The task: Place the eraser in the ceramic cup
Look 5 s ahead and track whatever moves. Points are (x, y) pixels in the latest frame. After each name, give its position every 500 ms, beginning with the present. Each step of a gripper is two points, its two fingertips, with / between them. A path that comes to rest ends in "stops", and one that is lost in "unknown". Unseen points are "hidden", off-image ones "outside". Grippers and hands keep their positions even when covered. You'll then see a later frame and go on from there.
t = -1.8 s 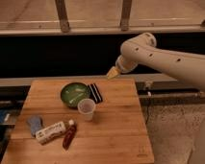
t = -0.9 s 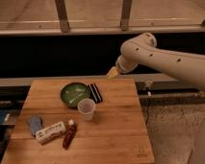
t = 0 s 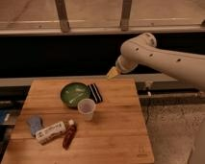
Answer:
robot's right gripper: (107, 80)/(126, 70) (107, 79)/(126, 70) (98, 76)/(114, 63) (90, 77)/(103, 63) (90, 78)/(104, 65) (90, 80)/(103, 67) (90, 85)/(102, 73) (91, 88)/(103, 78) (91, 89)/(103, 80) stops

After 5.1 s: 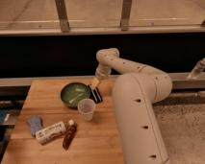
green bowl: (76, 95) (76, 95) (75, 95) (71, 96) (68, 96) stops
robot's right gripper: (92, 91)/(103, 81) (93, 92)/(105, 83) (92, 93)/(103, 85) (87, 93)/(97, 84) (83, 94)/(94, 85) (84, 95)/(94, 85) (86, 94)/(97, 84) (87, 95)/(97, 86) (87, 96)/(97, 87) (88, 95)/(95, 90) (91, 92)/(91, 91)

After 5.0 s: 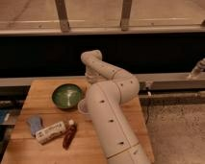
black and white striped eraser: hidden (96, 86) (99, 81) (99, 76) (99, 74) (97, 77) (94, 79) (93, 81) (93, 81) (90, 82) (88, 87)
robot's right gripper: (91, 92)/(91, 91) (93, 85)/(93, 84) (95, 78)/(95, 77) (95, 72)/(96, 71) (95, 69)/(95, 68) (93, 70)/(93, 69) (89, 74)/(90, 73) (88, 76)/(89, 75) (87, 76)/(88, 75) (84, 77)/(85, 76) (83, 82)/(84, 81)

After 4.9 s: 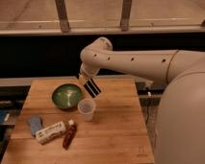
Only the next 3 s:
black and white striped eraser: (89, 86) (86, 90) (84, 94) (82, 97) (82, 98) (83, 99) (83, 100)
robot's right gripper: (83, 81)/(84, 80) (81, 86)/(82, 85) (78, 90)/(78, 89) (76, 92)/(77, 91) (76, 94)/(77, 93) (78, 95)/(79, 94) (78, 95)/(79, 94)

